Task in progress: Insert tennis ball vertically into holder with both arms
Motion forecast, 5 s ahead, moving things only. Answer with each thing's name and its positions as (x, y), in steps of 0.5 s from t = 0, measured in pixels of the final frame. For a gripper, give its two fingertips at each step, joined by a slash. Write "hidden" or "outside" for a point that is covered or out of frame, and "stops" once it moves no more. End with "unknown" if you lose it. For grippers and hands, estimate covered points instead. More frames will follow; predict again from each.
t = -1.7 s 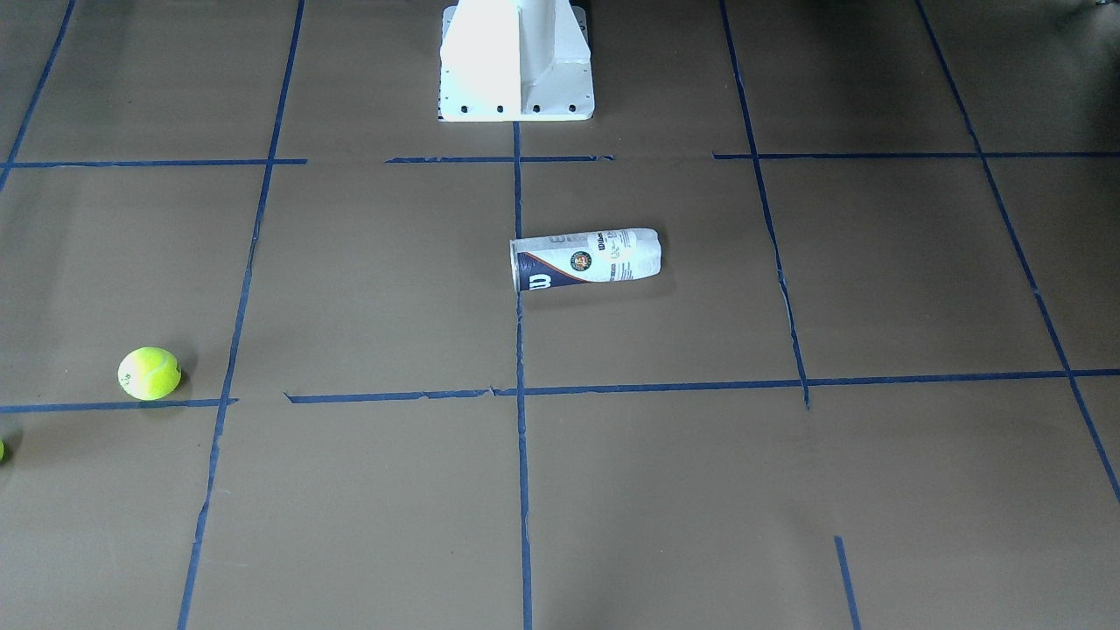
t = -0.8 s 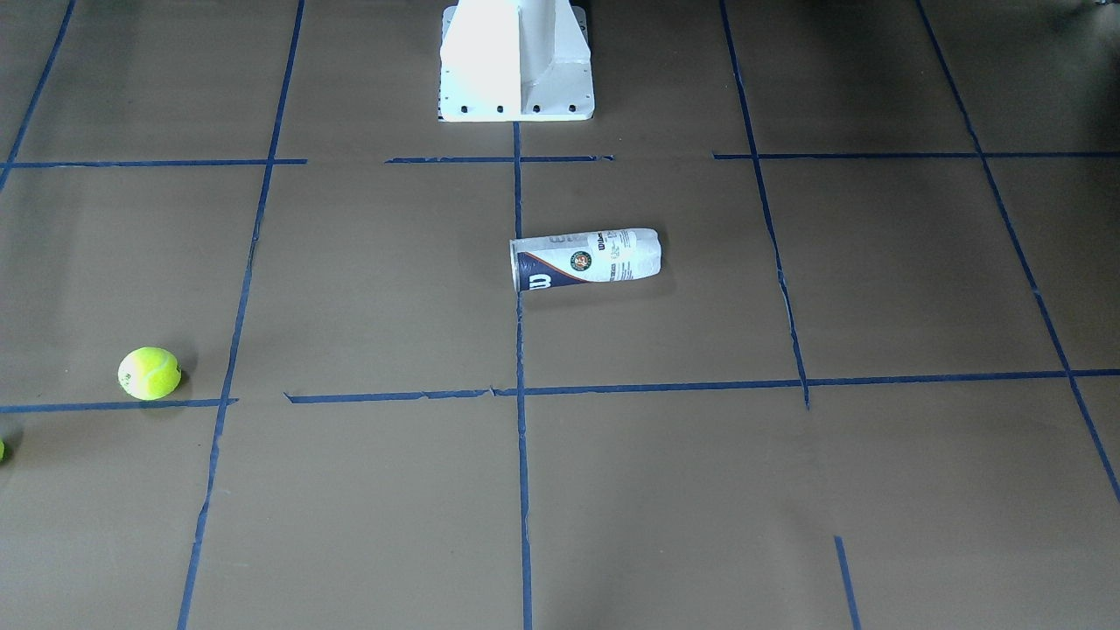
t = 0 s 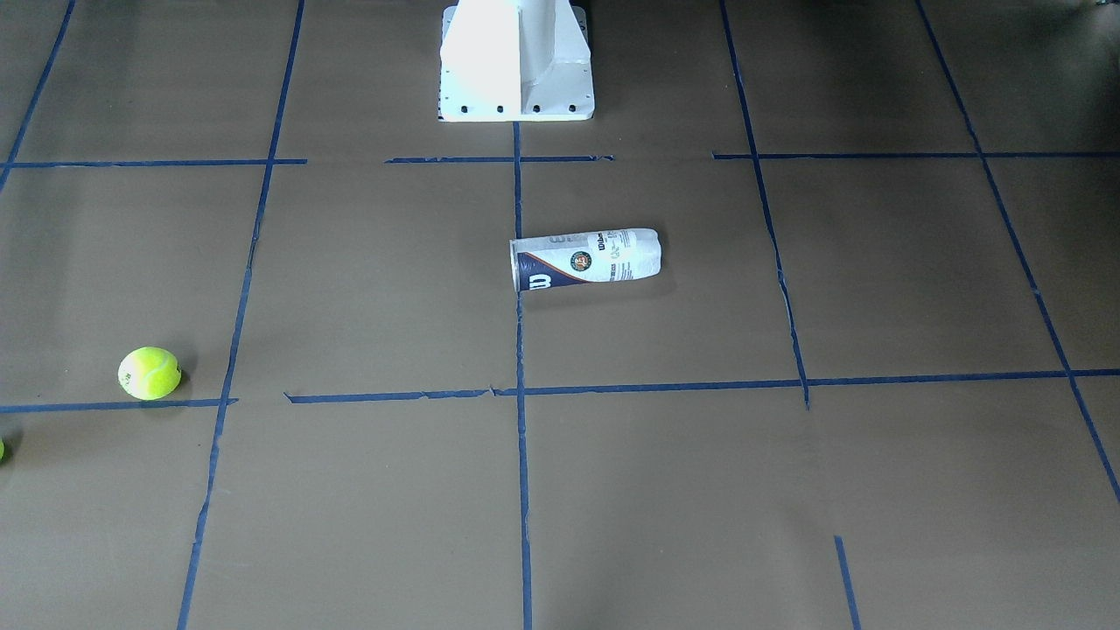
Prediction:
robot's left gripper: outside/(1051, 297) (828, 353)/(769, 297) (612, 316)/(566, 259) (552, 271)/(523, 219) (557, 257)/(545, 210) (551, 267)/(541, 220) (545, 282)/(534, 236) (543, 298)/(533, 253) stops

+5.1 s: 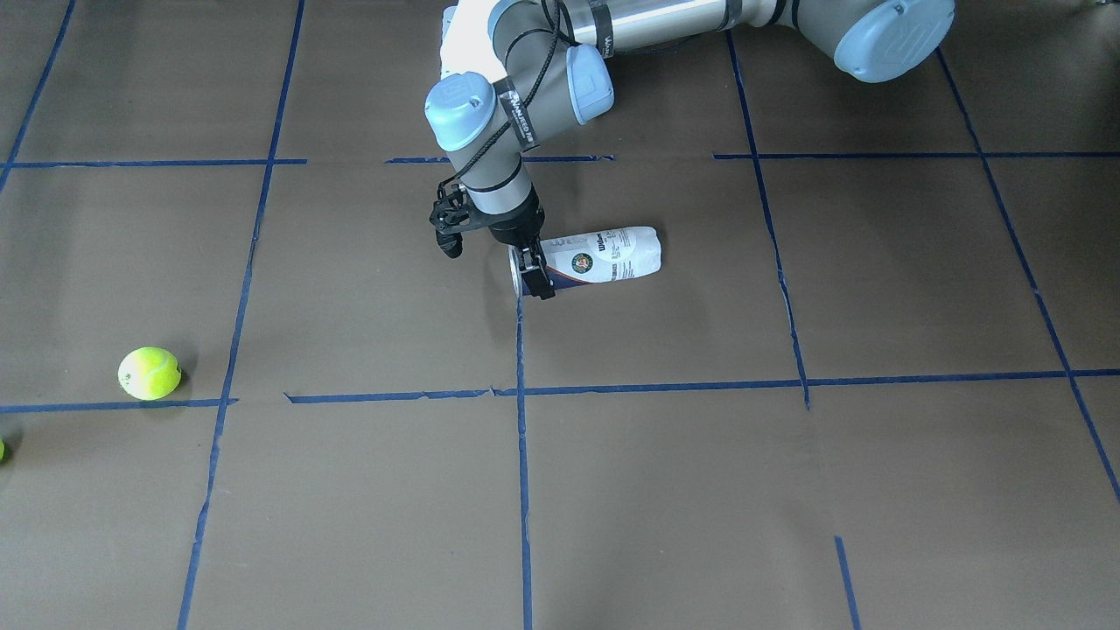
white tennis ball can: (586, 259) (563, 252) (539, 245) (515, 238) (513, 233) (511, 228) (511, 228) (516, 243) stops
robot's left gripper: (546, 300)/(538, 261) (543, 298)/(535, 262) (522, 290)/(514, 252) (476, 273)/(462, 231) (460, 264)/(438, 218) (473, 238)/(449, 188) (508, 255)/(485, 206) (514, 265)/(489, 220) stops
robot's right gripper: outside outside outside outside outside outside outside outside (2, 345)/outside (110, 370)/(26, 389) (155, 377)/(76, 397)

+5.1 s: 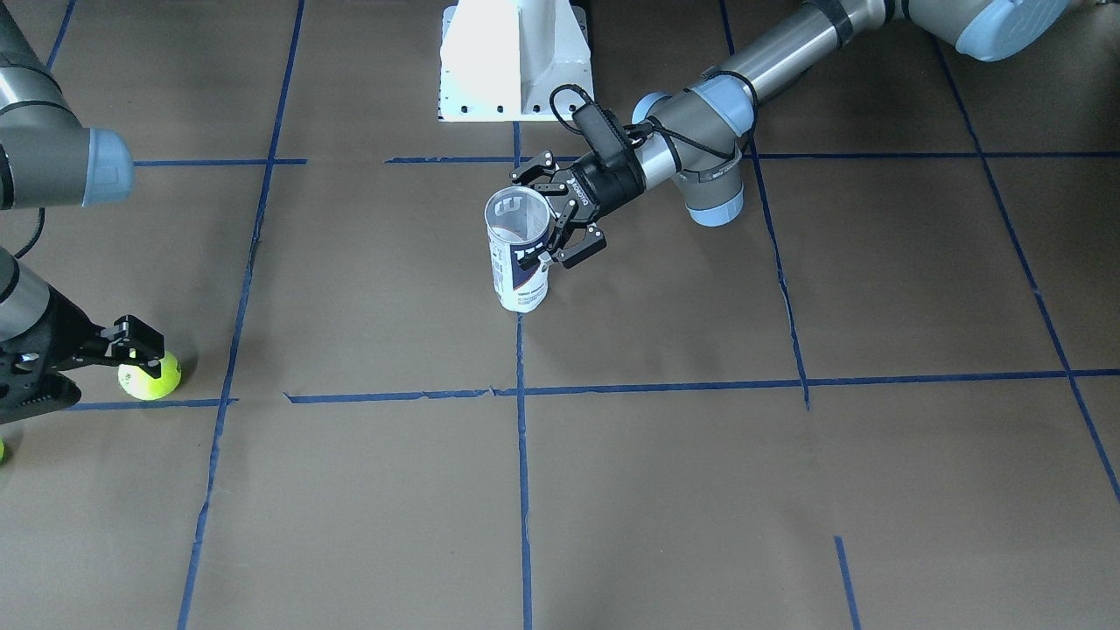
yellow tennis ball: (149, 373) (149, 373) (150, 371) (154, 366) (198, 315) (282, 266) (376, 234) (471, 202) (510, 190) stops
robot's right gripper: (157, 378)/(78, 398) (172, 373)/(98, 393) (182, 363)/(110, 382) (178, 365)/(128, 378) (220, 314)/(163, 325) (330, 237)/(274, 246) (436, 187)/(378, 194) (522, 184)/(464, 187) (548, 197)/(492, 197) stops

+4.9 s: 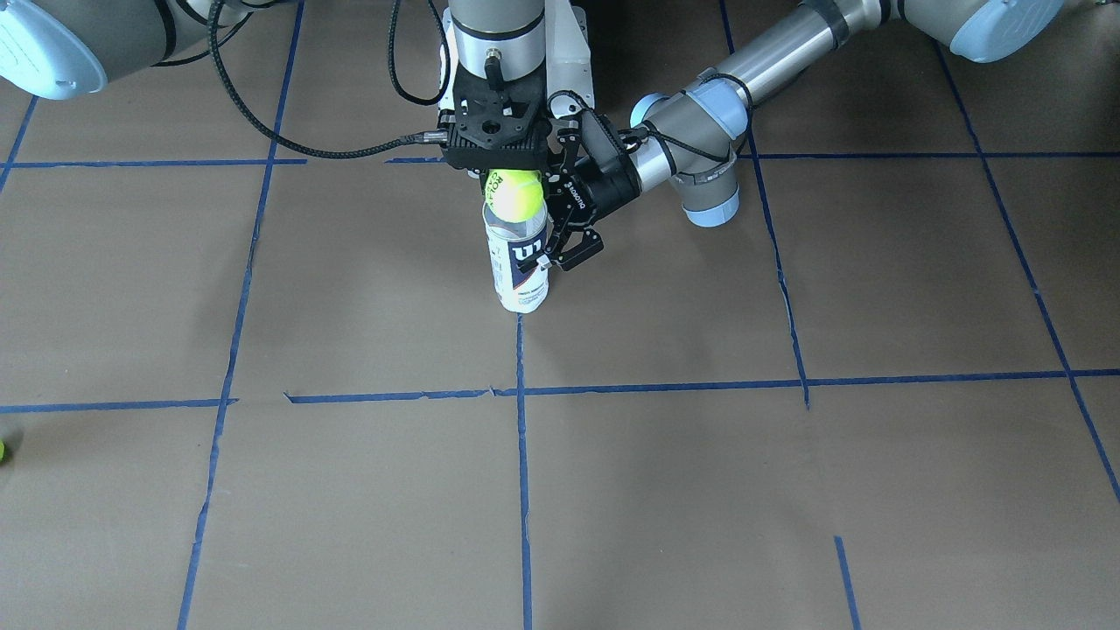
yellow tennis ball: (0, 450) (0, 450) (0, 450) (0, 450) (0, 450) (0, 450) (0, 450) (0, 450) (0, 450) (0, 450) (30, 437)
robot's right gripper: (541, 194)/(487, 192) (549, 192)/(477, 189) (550, 191)/(474, 188) (485, 209)/(406, 212) (291, 281)/(197, 296) (80, 388)/outside outside outside outside outside (8, 447)/outside

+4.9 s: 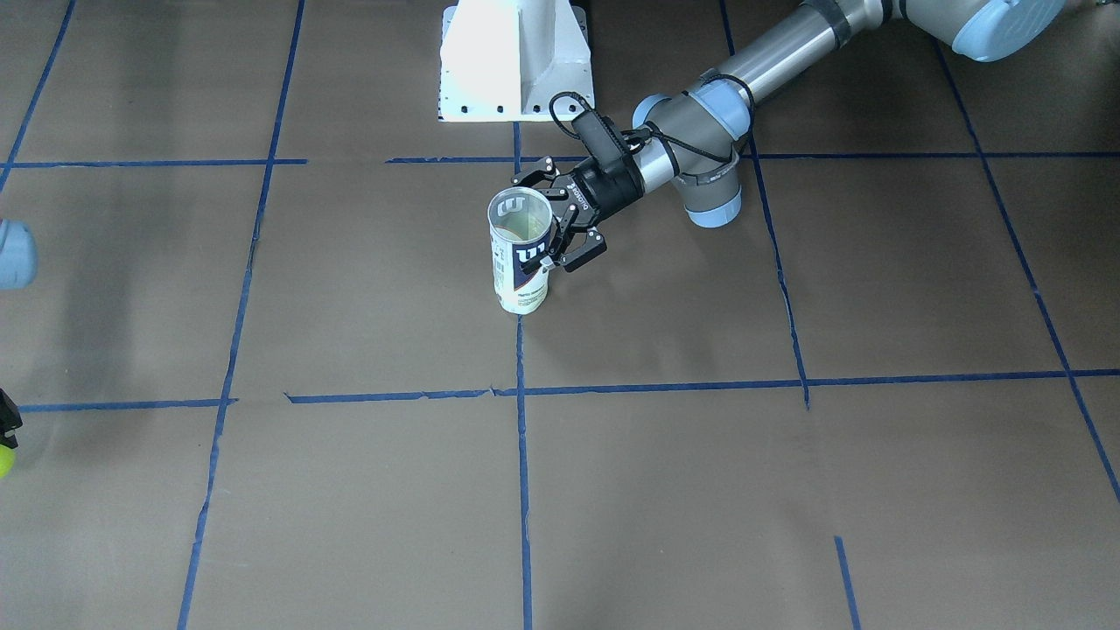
yellow tennis ball: (2, 457) (125, 372) (248, 288) (366, 224) (482, 172) (505, 199) (520, 223) (519, 232) (518, 240) stops
robot's left gripper: (518, 274)/(490, 227) (518, 275)/(490, 227) (517, 275)/(489, 227) (517, 274)/(489, 226) (517, 274)/(489, 227) (517, 276)/(489, 228) (518, 277)/(489, 229) (518, 277)/(489, 229) (521, 277)/(489, 225) (517, 266)/(483, 210) (518, 247)/(481, 188)
robot's right gripper: (4, 446)/outside (61, 414)/outside (256, 292)/(195, 305) (433, 200)/(377, 205) (511, 172)/(455, 176) (546, 182)/(490, 184) (553, 180)/(476, 182) (552, 178)/(473, 181) (486, 206)/(404, 215) (384, 251)/(298, 265) (313, 281)/(224, 299)

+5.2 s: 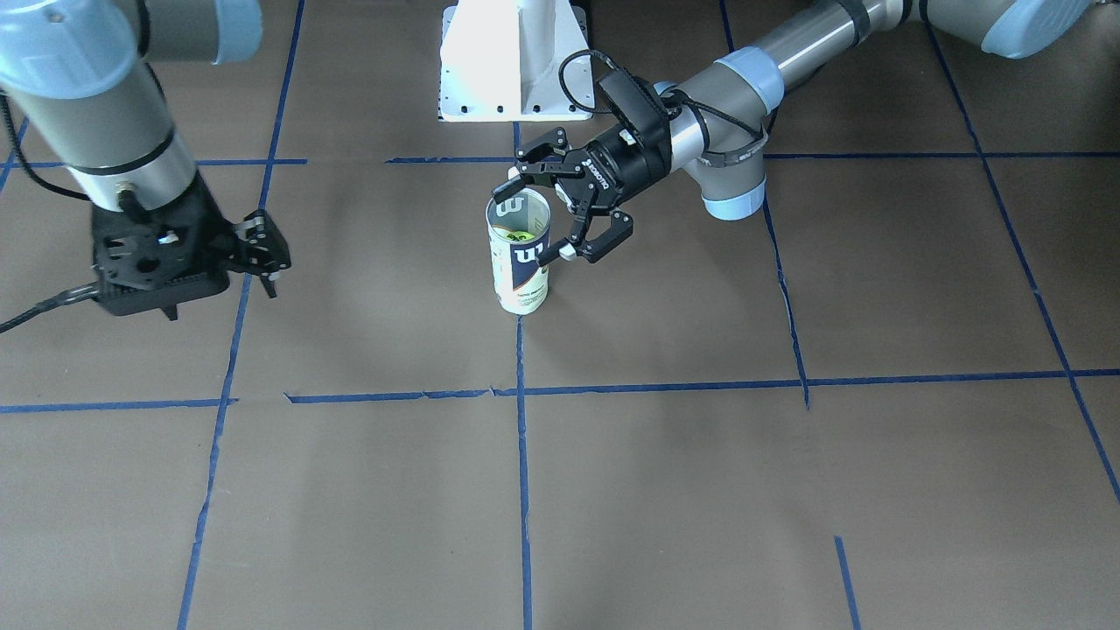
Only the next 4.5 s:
robot's left gripper: (533, 265)/(492, 206) (608, 362)/(550, 308) (712, 440)/(643, 394) (845, 471)/(763, 432) (986, 466)/(895, 430) (1118, 391)/(1033, 371) outside outside outside outside
robot's right gripper: (268, 294)/(177, 314) (144, 313)/(44, 338) (31, 310)/outside outside outside outside outside outside outside outside

